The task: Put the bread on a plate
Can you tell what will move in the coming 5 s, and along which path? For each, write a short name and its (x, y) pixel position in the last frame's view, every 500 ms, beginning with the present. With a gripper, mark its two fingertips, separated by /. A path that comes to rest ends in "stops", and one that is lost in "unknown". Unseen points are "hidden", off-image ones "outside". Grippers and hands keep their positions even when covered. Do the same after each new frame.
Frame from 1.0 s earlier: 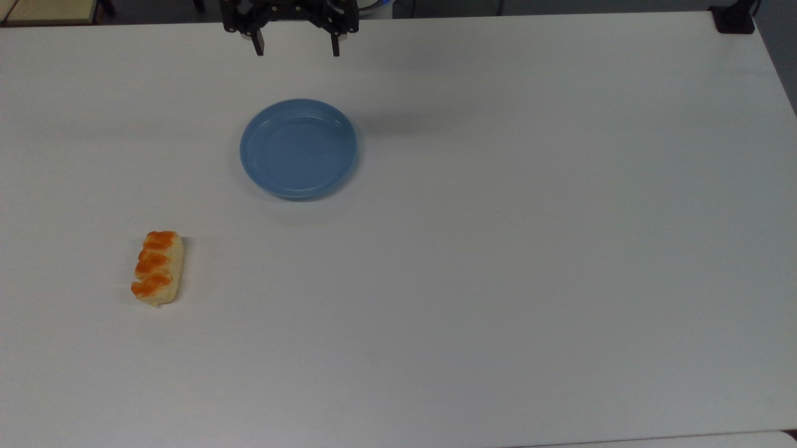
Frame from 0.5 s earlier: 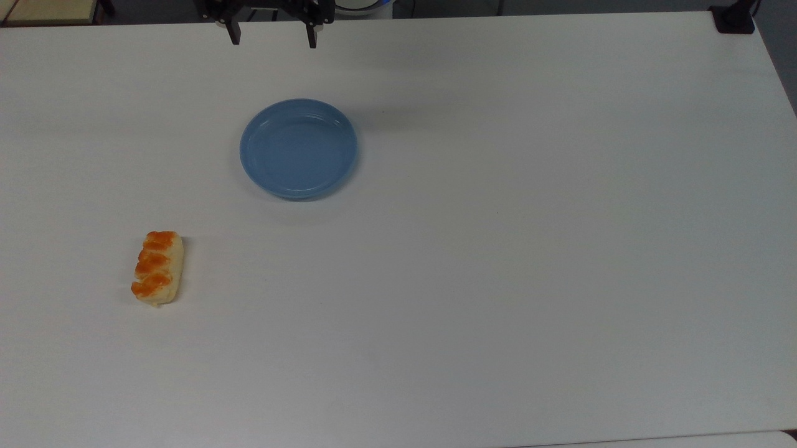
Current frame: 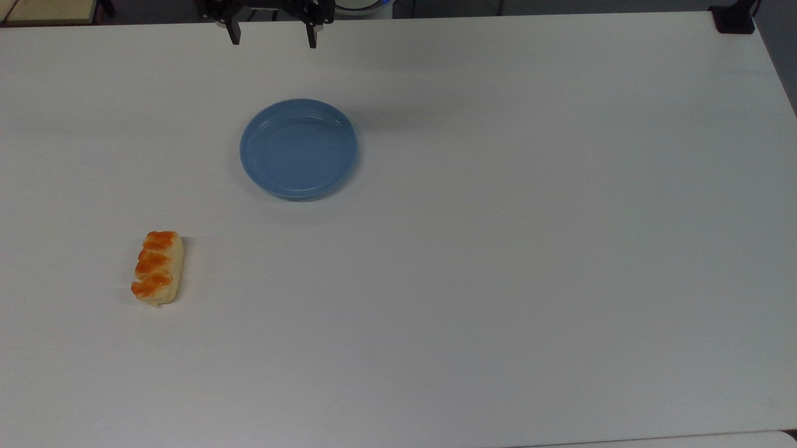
toasted bread roll: (158, 268) (158, 268) (158, 268) (158, 268) (158, 268) (158, 268) (158, 268) (147, 269) (192, 216) (260, 157) (294, 151)
gripper: (239, 39)/(309, 42) (239, 39)/(309, 43) (231, 63)/(302, 68) (166, 149)/(234, 161) (123, 208)/(183, 224) (118, 228)/(175, 244) (128, 249)/(182, 264) (136, 261)/(170, 270) (184, 208)/(221, 215) (249, 143)/(284, 143) (274, 139)/(313, 137)

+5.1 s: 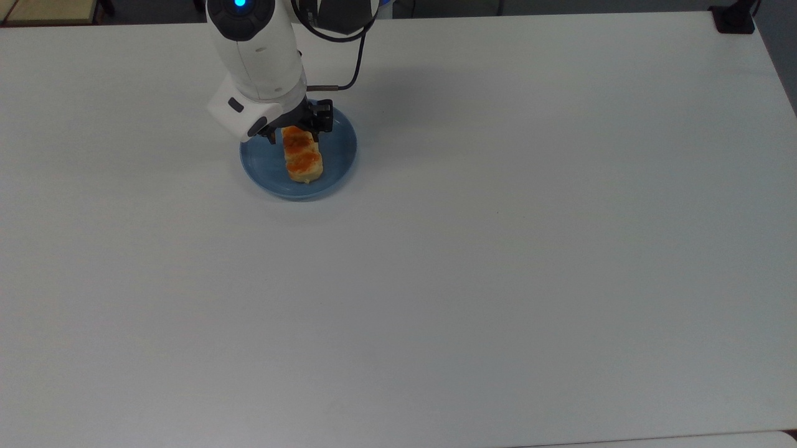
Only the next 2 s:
gripper: (274, 139)/(314, 137) (264, 130)/(319, 127) (258, 93)/(325, 94) (248, 61)/(320, 63) (250, 57)/(320, 59)

